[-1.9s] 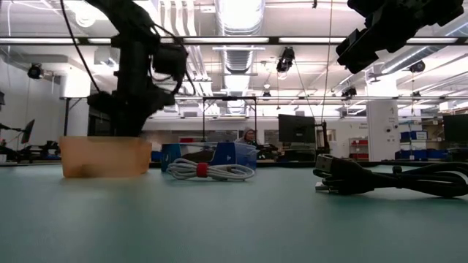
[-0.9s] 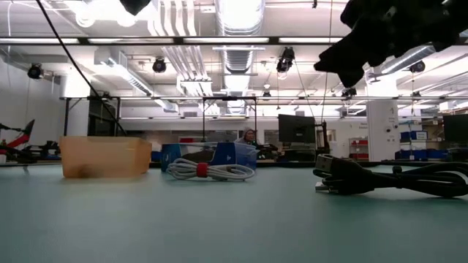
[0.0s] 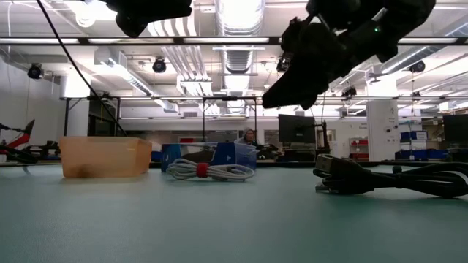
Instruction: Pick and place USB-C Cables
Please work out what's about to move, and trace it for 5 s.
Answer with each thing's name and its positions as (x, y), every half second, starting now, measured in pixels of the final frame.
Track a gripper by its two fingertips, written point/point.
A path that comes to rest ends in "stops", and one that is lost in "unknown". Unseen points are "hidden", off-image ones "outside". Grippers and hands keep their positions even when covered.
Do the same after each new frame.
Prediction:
white coiled cable with red strap: (211, 172) (211, 172) (211, 172) (211, 172) (211, 172) (211, 171) (210, 168) (201, 139) (185, 105) (179, 88) (170, 79)
robot's left gripper: (187, 9)/(187, 2) (187, 9)/(187, 2) (188, 9)/(188, 3) (188, 8)/(188, 2) (188, 10)/(188, 4) (188, 10)/(189, 4) (186, 6)/(186, 1) (162, 1)/outside outside outside outside
robot's right gripper: (265, 99)/(265, 103) (273, 110)/(270, 116) (241, 128)/(241, 131) (217, 155)/(220, 154) (210, 176)/(213, 173) (211, 175)/(212, 173) (212, 169)/(213, 169) (202, 137)/(202, 137) (188, 105)/(188, 105) (179, 84)/(179, 84) (173, 80)/(174, 80)

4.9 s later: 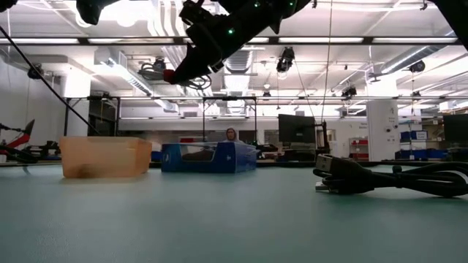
white coiled cable with red strap: (175, 76) (157, 86) (136, 104) (134, 107) (135, 103) (132, 100) (129, 101) (125, 111) (121, 121) (120, 121) (117, 138)
robot's right gripper: (177, 78)/(177, 78) (162, 86)/(162, 86) (141, 103)/(142, 103) (135, 105)/(137, 106) (135, 98)/(137, 99) (132, 94)/(134, 96) (124, 101)/(126, 103) (124, 103)/(125, 104) (123, 115)/(126, 117) stops

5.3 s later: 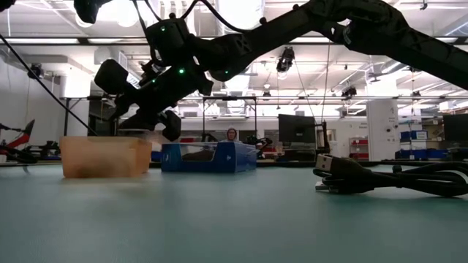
robot's right gripper: (121, 114)/(128, 119) (122, 114)/(132, 120) (149, 98)/(156, 101) (177, 68)/(180, 70) (222, 60)/(224, 63) (275, 55)/(275, 57) (301, 43)/(300, 45) (309, 29)/(308, 30) (321, 38)/(321, 40) (347, 54)/(342, 57) (377, 81)/(370, 83)

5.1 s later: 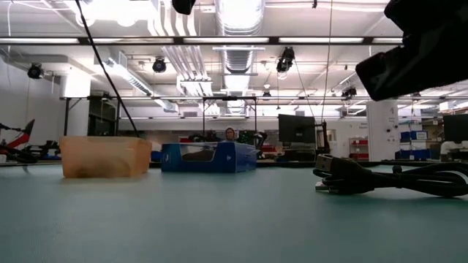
black bundled USB cable: (394, 178) (395, 178) (398, 180) (396, 178) (389, 175) (352, 76) (332, 2) hidden hidden hidden hidden
robot's right gripper: (387, 91)/(379, 93) (418, 145)/(407, 146) (438, 159)/(400, 161) (440, 164)/(398, 169) (413, 191)/(394, 189) (371, 124)/(369, 124) (330, 6)/(328, 7) outside outside outside outside

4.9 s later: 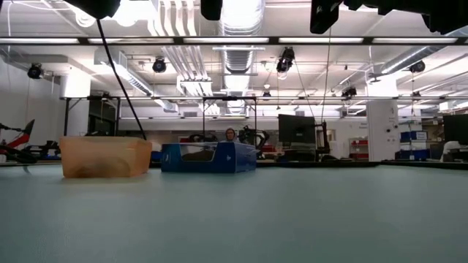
white coiled cable with red strap: (107, 166) (107, 166) (107, 166) (107, 166) (107, 166) (107, 166) (107, 166) (105, 166) (101, 166) (99, 166) (97, 167)
black bundled USB cable: hidden hidden (223, 28) (185, 67) (147, 106) (118, 140) (119, 153) (116, 156) (113, 157) (111, 158) hidden
robot's left gripper: outside outside (214, 29)/(218, 25) (133, 99)/(137, 98) (119, 115)/(124, 115) (122, 134)/(126, 134) (119, 140)/(124, 140) (120, 144)/(124, 144) (117, 145)/(121, 146) (116, 146)/(120, 146) (113, 147)/(117, 148)
robot's right gripper: outside outside outside/(308, 6) (312, 12)/(313, 16) (314, 9)/(314, 13) (314, 13)/(314, 16) stops

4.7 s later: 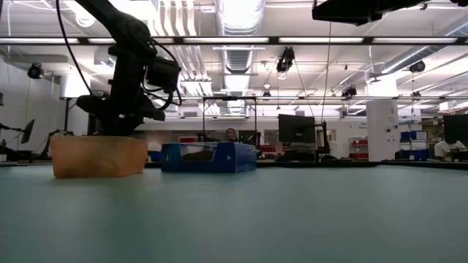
robot's left gripper: (114, 146)/(118, 147) (112, 147)/(118, 148) (113, 139)/(125, 140) (148, 75)/(154, 69) (143, 37)/(132, 31) (115, 36)/(115, 36) (104, 45)/(104, 45) (105, 39)/(105, 39) (110, 54)/(110, 54) (111, 67)/(111, 67) (111, 66)/(111, 66)
robot's right gripper: (314, 13)/(314, 16) (314, 13)/(314, 16) (315, 14)/(314, 17) outside/(316, 0) outside/(298, 2) (300, 29)/(300, 29) (318, 37)/(318, 37) (342, 28)/(342, 28) (355, 32)/(355, 32) (364, 43)/(364, 43) (363, 67)/(363, 67)

